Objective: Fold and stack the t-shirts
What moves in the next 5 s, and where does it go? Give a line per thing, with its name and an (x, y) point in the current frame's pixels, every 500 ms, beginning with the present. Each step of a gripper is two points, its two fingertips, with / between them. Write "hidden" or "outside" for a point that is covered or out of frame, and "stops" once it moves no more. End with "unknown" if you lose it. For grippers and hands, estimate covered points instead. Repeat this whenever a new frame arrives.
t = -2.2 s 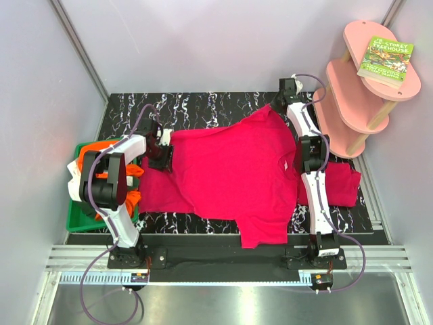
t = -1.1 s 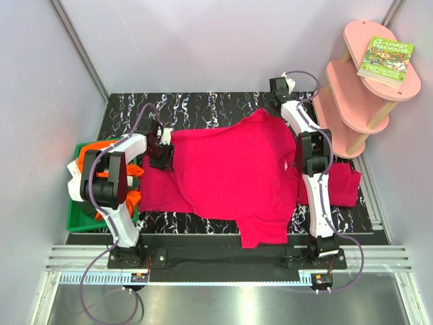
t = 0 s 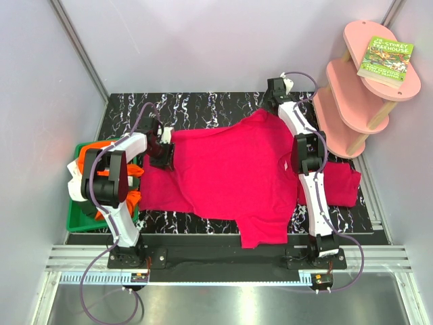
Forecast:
robot's left gripper: (166, 169)/(174, 170) (166, 169)/(174, 170) (166, 169)/(174, 170) (163, 168)/(171, 169) (145, 134)/(155, 133) (147, 141)/(155, 140) (143, 139)/(151, 138) (147, 139)/(149, 139) (145, 140)/(152, 138) (147, 141)/(152, 140) (150, 142)/(151, 142)

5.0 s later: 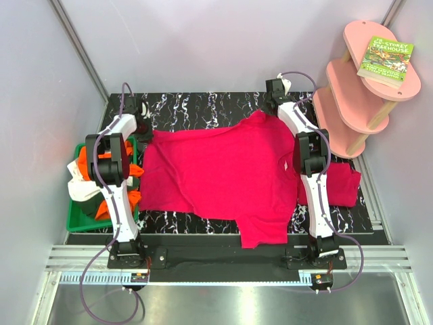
bright pink t-shirt: (227, 173) (227, 173) (227, 173) (224, 171) (222, 165) (221, 160) (220, 157) (221, 157) (222, 157) (220, 155) (217, 153)
robot's left gripper: (150, 142)/(151, 142) (148, 140)/(151, 140) (149, 140)/(150, 140) (147, 134)/(147, 134) (145, 106)/(145, 106) (151, 109)/(151, 109) (146, 106)/(146, 106) (150, 114)/(150, 114) (149, 110)/(149, 110) (138, 103)/(138, 103) (135, 106)/(135, 106)
robot's right gripper: (267, 111)/(267, 111) (267, 109)/(267, 109) (267, 109)/(267, 109) (270, 106)/(270, 106) (277, 94)/(277, 94) (278, 87)/(278, 87) (281, 84)/(281, 84) (280, 68)/(280, 68) (278, 80)/(278, 80) (281, 77)/(281, 77) (287, 82)/(287, 82)

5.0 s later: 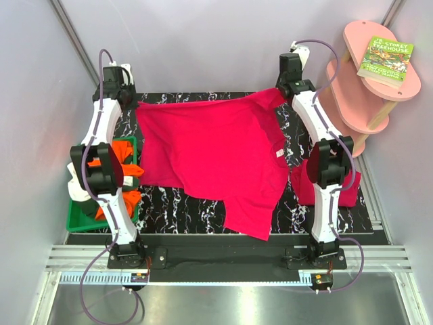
bright pink t-shirt: (217, 153) (218, 157) (221, 168) (222, 171) (223, 172) (222, 172) (219, 163) (218, 157) (218, 156) (220, 163) (220, 166)
robot's left gripper: (135, 106)/(135, 106) (134, 113)/(134, 113) (135, 129)/(135, 129) (136, 138)/(136, 138) (138, 144)/(138, 144) (139, 146)/(139, 146) (135, 111)/(135, 111) (139, 109)/(139, 109) (140, 104)/(140, 104) (142, 119)/(142, 119) (140, 126)/(140, 126)
robot's right gripper: (287, 82)/(287, 82) (292, 89)/(292, 89) (288, 111)/(288, 111) (285, 133)/(285, 133) (281, 151)/(281, 151) (280, 155)/(280, 155) (284, 113)/(284, 113) (280, 90)/(280, 90) (278, 88)/(278, 88) (277, 100)/(277, 100) (282, 116)/(282, 116)

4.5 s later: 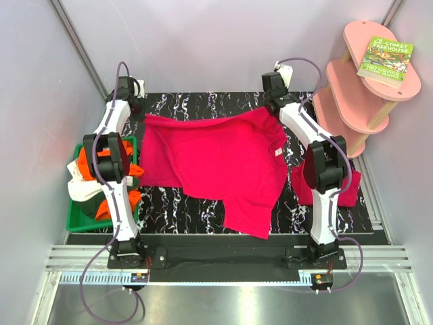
bright pink t-shirt: (220, 163) (220, 166) (221, 168) (221, 168) (221, 168) (221, 168) (222, 168) (226, 166) (228, 163) stops
robot's left gripper: (142, 120)/(142, 120) (140, 127)/(140, 127) (142, 139)/(142, 139) (139, 140)/(145, 140) (137, 118)/(149, 118) (152, 131)/(156, 131) (153, 138)/(158, 138) (158, 142)/(164, 143) (160, 140)/(167, 141) (157, 136)/(167, 137) (149, 157)/(159, 159)
robot's right gripper: (277, 101)/(277, 101) (282, 117)/(282, 117) (284, 138)/(284, 138) (283, 143)/(283, 143) (273, 110)/(279, 112) (265, 128)/(265, 128) (273, 133)/(273, 133) (283, 127)/(283, 127) (280, 120)/(282, 121) (274, 103)/(282, 108) (264, 152)/(274, 154)

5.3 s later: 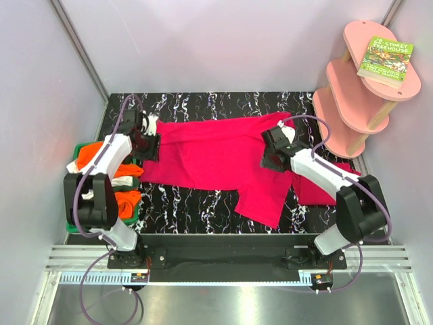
bright pink t-shirt: (229, 160) (229, 160) (229, 159) (229, 159) (229, 159) (229, 159) (229, 157) (230, 151) stops
robot's left gripper: (149, 159)/(159, 160) (155, 165)/(163, 165) (149, 166)/(157, 167) (145, 171)/(154, 173) (152, 121)/(157, 121) (161, 140)/(161, 140) (160, 138)/(161, 138) (157, 131)/(162, 132) (152, 129)/(161, 129) (129, 135)/(140, 137) (127, 156)/(137, 155)
robot's right gripper: (265, 165)/(275, 167) (260, 168)/(268, 170) (260, 163)/(268, 166) (263, 163)/(272, 166) (265, 118)/(265, 118) (270, 135)/(270, 135) (270, 131)/(270, 131) (271, 125)/(271, 125) (272, 121)/(274, 122) (270, 142)/(281, 145) (274, 187)/(282, 191)

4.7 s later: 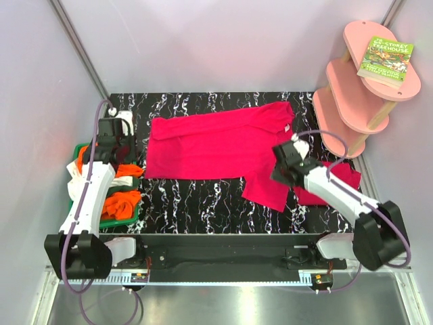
robot's left gripper: (126, 154)/(135, 154) (134, 163)/(145, 163) (137, 166)/(148, 166) (137, 166)/(148, 167) (137, 167)/(148, 167) (137, 167)/(148, 168) (137, 168)/(146, 169) (145, 163)/(153, 163) (154, 172)/(161, 172) (146, 173)/(152, 172) (146, 176)/(153, 175)
robot's right gripper: (275, 176)/(283, 179) (270, 195)/(280, 201) (282, 206)/(292, 212) (281, 207)/(290, 213) (278, 205)/(285, 210) (278, 206)/(279, 207) stops

